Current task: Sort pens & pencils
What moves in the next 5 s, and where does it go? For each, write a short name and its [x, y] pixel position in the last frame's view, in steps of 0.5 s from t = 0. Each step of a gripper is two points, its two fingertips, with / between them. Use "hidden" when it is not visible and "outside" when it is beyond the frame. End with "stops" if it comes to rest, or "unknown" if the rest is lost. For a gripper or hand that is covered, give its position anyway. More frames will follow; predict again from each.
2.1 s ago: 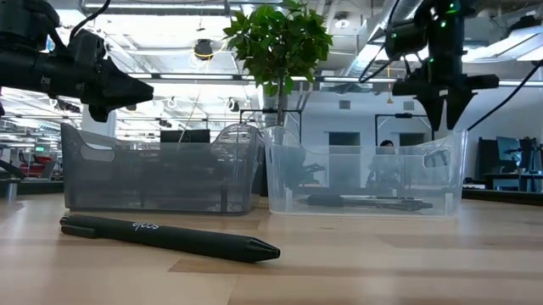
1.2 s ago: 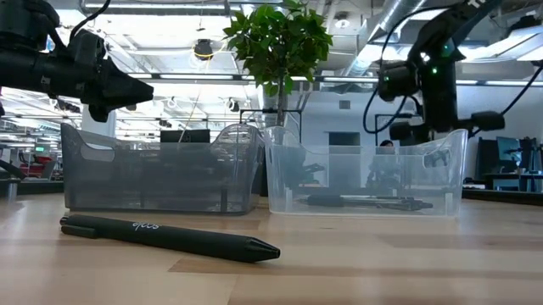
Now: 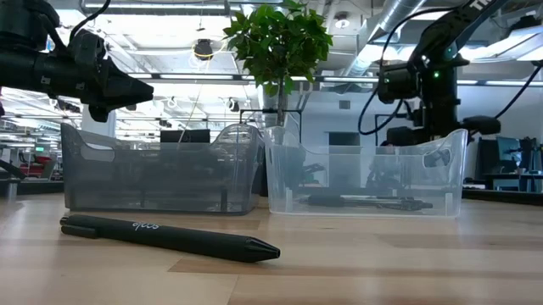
robot's right gripper: [430, 173]/[448, 171] [427, 174]/[438, 169] [388, 163]/[394, 159] [344, 128]/[351, 124] [408, 174]/[402, 169] [431, 182]/[427, 178] [455, 190]/[448, 186] [450, 191]/[444, 188] [454, 203]/[447, 201] [450, 204]/[443, 202] [446, 204]/[443, 202]

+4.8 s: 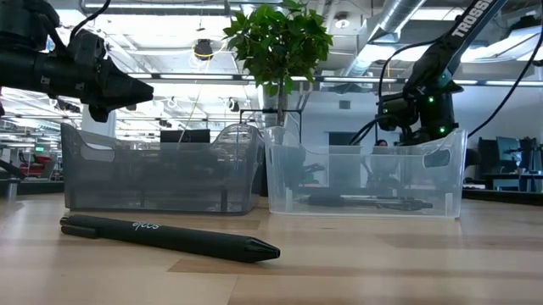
robot's right gripper: [446, 204]/[442, 201] [442, 204]/[441, 202] [432, 202]/[432, 200] [416, 201]/[418, 200] [416, 204]/[420, 202] [415, 204]/[421, 203] [415, 204]/[422, 203] [416, 204]/[424, 203] [415, 204]/[423, 203] [413, 203]/[422, 202] [408, 202]/[417, 201]

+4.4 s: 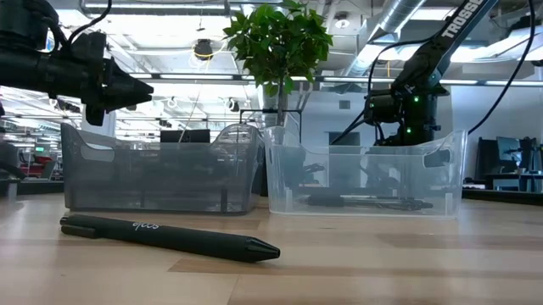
robot's right gripper: [413, 203]/[422, 202] [408, 202]/[418, 201] [411, 203]/[420, 202] [413, 203]/[421, 202] [410, 202]/[418, 201] [405, 201]/[413, 200] [407, 202]/[413, 200] [405, 202]/[409, 200] [404, 202]/[409, 200] [402, 202]/[409, 200] [397, 201]/[402, 199]

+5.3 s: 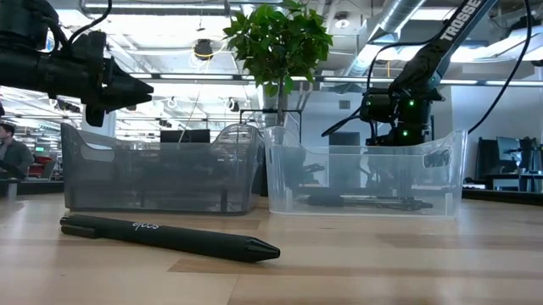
green pencil: hidden hidden hidden hidden hidden hidden hidden [385, 116] [335, 43] [260, 39] [227, 75]
robot's right gripper: [398, 201]/[403, 199] [401, 202]/[406, 200] [402, 201]/[405, 200] [403, 201]/[405, 200] [402, 201]/[405, 200] [406, 200]/[409, 199] [417, 169]/[420, 169] [436, 119]/[438, 121] [382, 49]/[381, 55] [311, 62]/[310, 68] [252, 94]/[252, 100]

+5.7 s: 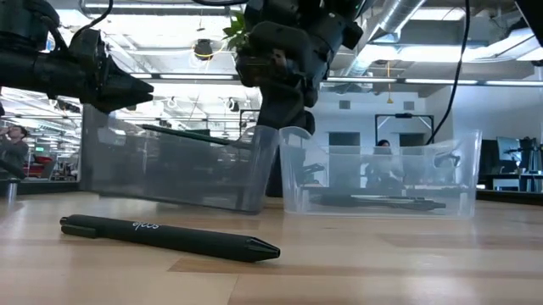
green pencil: [197, 136] [196, 155] [195, 186] [195, 199] stops
gray plastic bin: [178, 164] [182, 173] stops
robot's left gripper: [151, 96]/[152, 90] [151, 96]/[152, 90] [151, 96]/[152, 90] [151, 96]/[152, 90] [151, 95]/[151, 89] [151, 96]/[151, 89] [151, 96]/[151, 89] [151, 96]/[151, 90] [150, 85]/[151, 79] [154, 88]/[156, 82] [141, 108]/[142, 102]
robot's right gripper: [255, 146]/[257, 150] [256, 145]/[258, 149] [256, 145]/[259, 150] [249, 110]/[255, 123] [310, 32]/[312, 39] [357, 17]/[358, 22] [378, 55]/[378, 64] [391, 75]/[391, 83] [392, 69]/[391, 78] [391, 78]/[390, 85] [391, 77]/[390, 85]

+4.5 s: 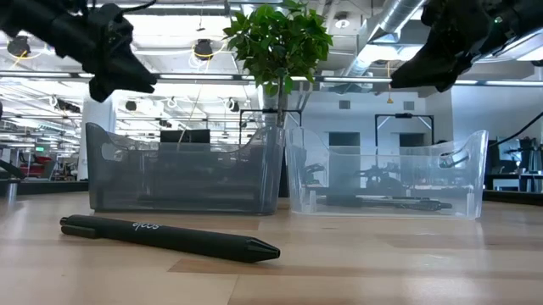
robot's left gripper: [154, 88]/[156, 82] [141, 108]/[142, 102] [119, 134]/[121, 130] [122, 136]/[124, 133] [123, 136]/[125, 134] [111, 155]/[113, 154] [99, 177]/[100, 178] [110, 179]/[112, 180] stops

